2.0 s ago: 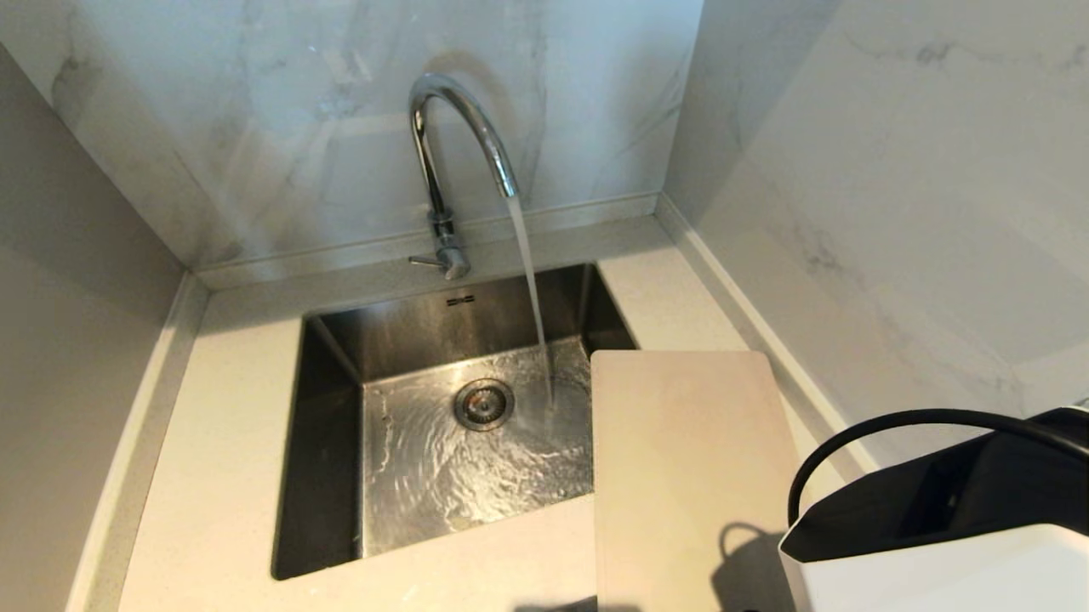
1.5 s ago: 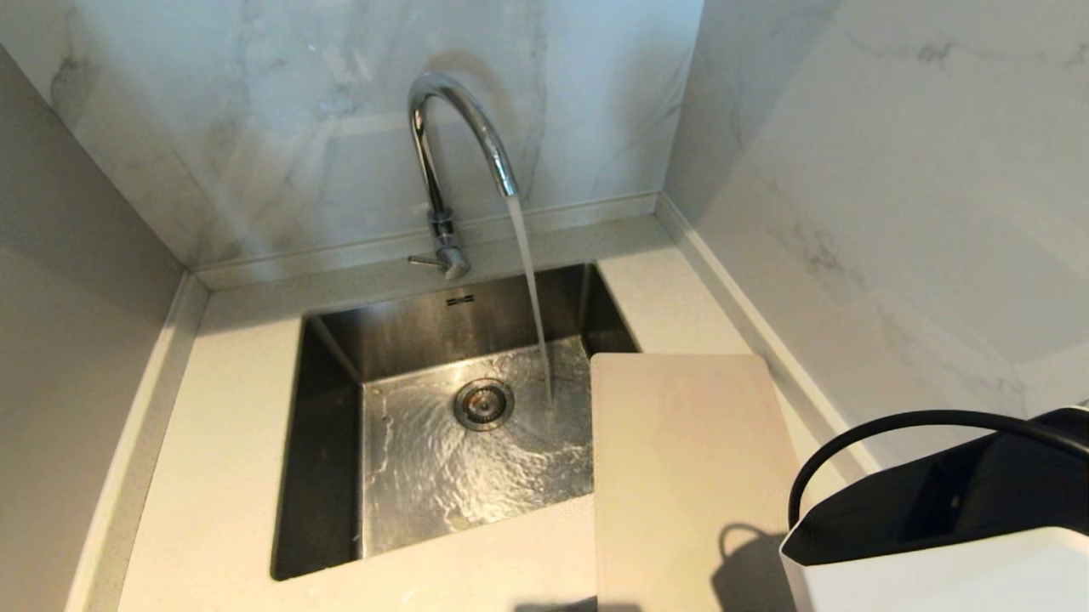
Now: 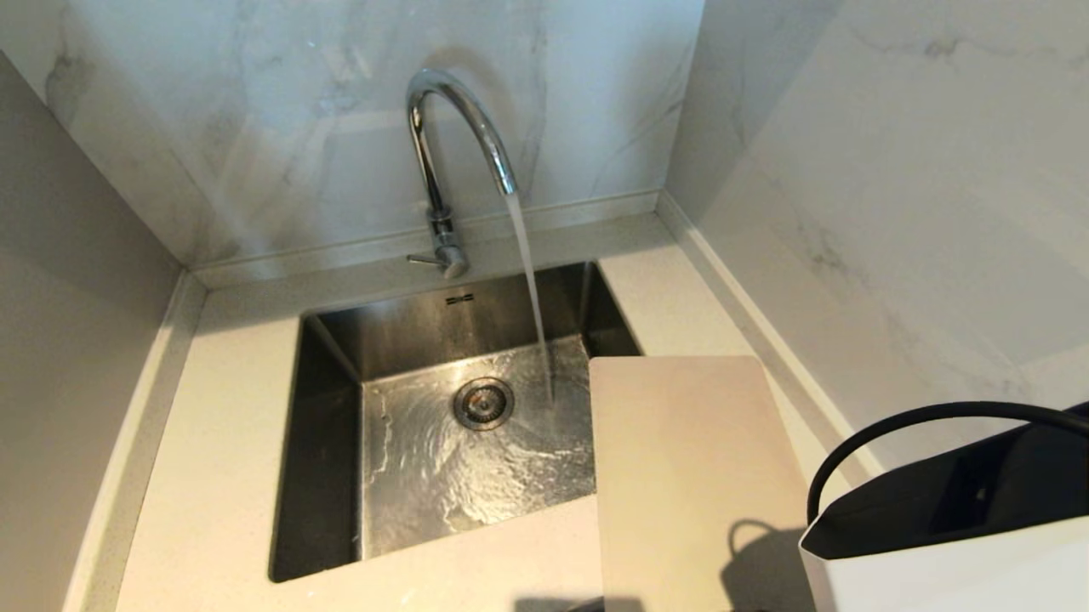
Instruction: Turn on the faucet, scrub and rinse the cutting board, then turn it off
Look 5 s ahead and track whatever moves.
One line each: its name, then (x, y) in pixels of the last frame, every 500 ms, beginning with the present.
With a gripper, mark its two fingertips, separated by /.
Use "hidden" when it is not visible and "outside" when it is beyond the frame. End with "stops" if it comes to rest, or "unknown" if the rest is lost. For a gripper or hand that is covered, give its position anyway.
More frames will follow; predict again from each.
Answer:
beige cutting board: (704, 501) (704, 501) (704, 501) (705, 502) (716, 512) (716, 510) (715, 507) (718, 501) (725, 491) (736, 486) (745, 478)
robot's right gripper: outside outside outside outside outside outside outside outside outside outside/(774, 610) (784, 601)/(784, 587)

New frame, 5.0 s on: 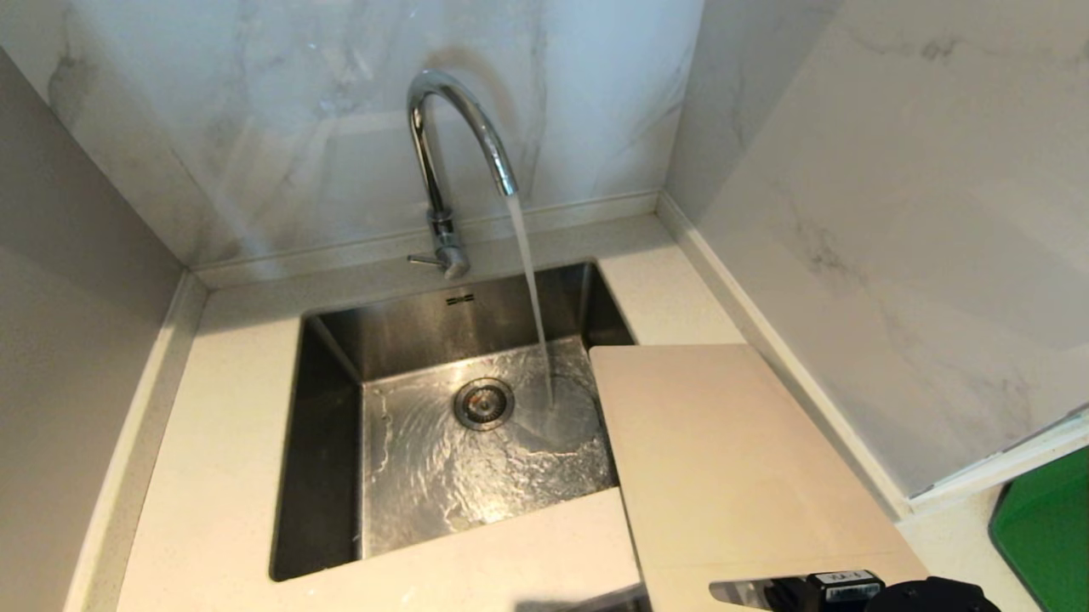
beige cutting board: (745, 478) (744, 466) (739, 432) (733, 416) (722, 414) (700, 420) (672, 428) (651, 437) (637, 442) (622, 447) (584, 442)
robot's right gripper: (784, 601)/(784, 587) (790, 569)/(788, 557) (786, 512)/(784, 502) (786, 479)/(784, 469) (786, 487)/(784, 478) (767, 489)/(764, 479) (743, 501)/(739, 493) (746, 524)/(742, 517) (749, 526)/(744, 519) (724, 527)/(719, 521) (693, 505)/(690, 499)

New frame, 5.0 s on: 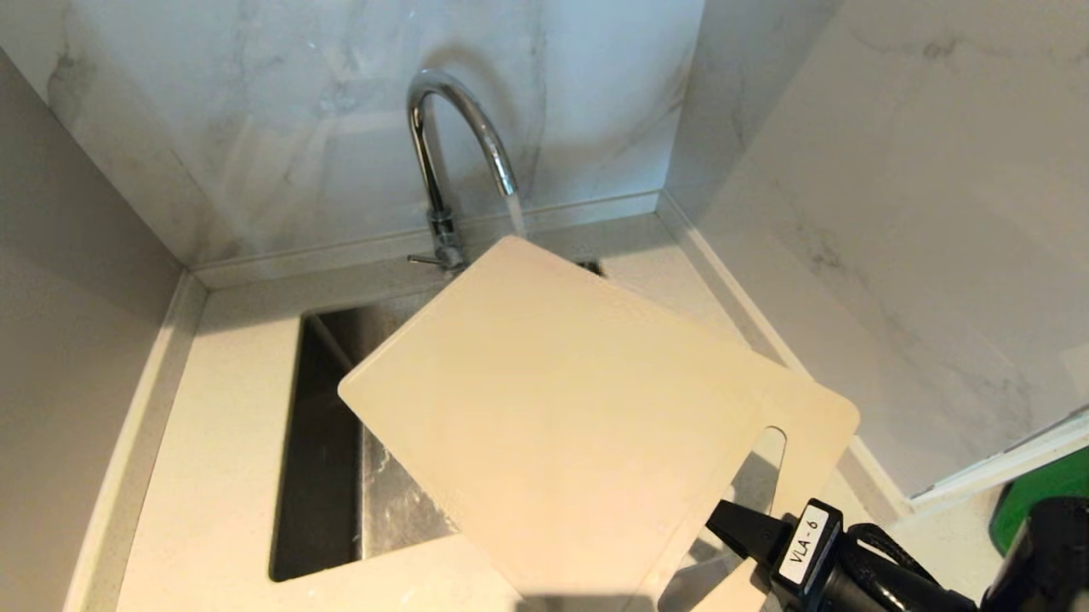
beige cutting board: (584, 442) (546, 444) (529, 456) (528, 461) (529, 453) (531, 443) (529, 446) (533, 448) (536, 443) (539, 435) (541, 433)
robot's right gripper: (693, 505)/(690, 499) (661, 506)/(658, 501) (648, 512)/(644, 507) (646, 513)/(643, 508) (647, 510)/(643, 504) (653, 501)/(650, 496) (654, 506)/(651, 501) (655, 508)/(652, 503) (656, 505)/(653, 499) (658, 502)/(655, 496) (665, 497)/(663, 490)

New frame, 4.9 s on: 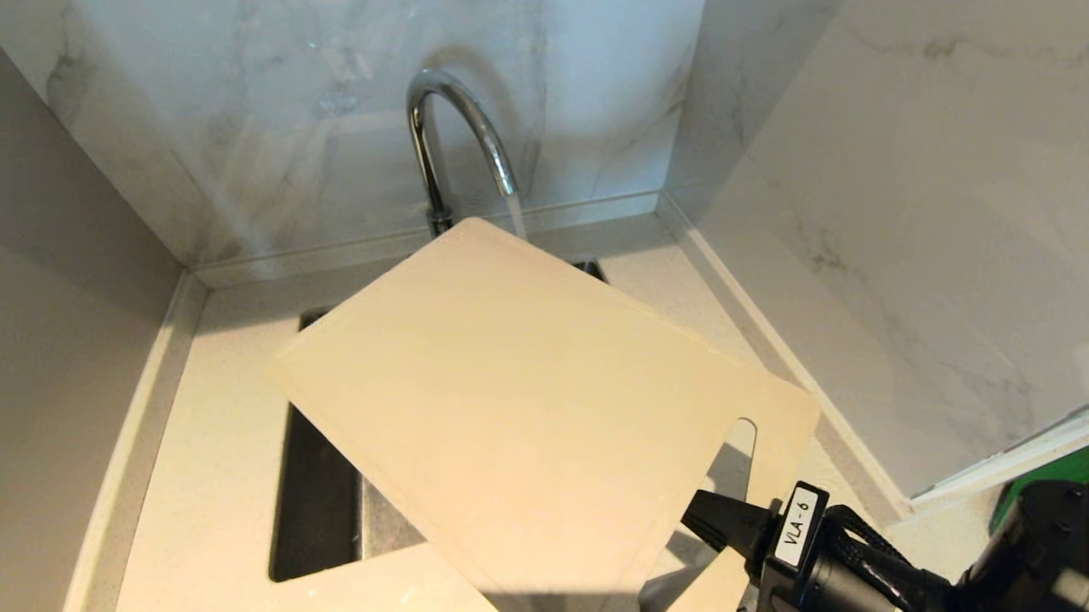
beige cutting board: (541, 428) (544, 465) (546, 501) (564, 527) (593, 497) (595, 477) (599, 464) (611, 470) (619, 457) stops
robot's right gripper: (664, 497)/(662, 490) (662, 515)/(659, 508) (623, 505)/(617, 497) (684, 535)/(674, 528) (700, 491)/(690, 486) (677, 464)/(668, 460) (700, 448)/(691, 444) (722, 447)/(713, 443) (710, 435)/(701, 432) stops

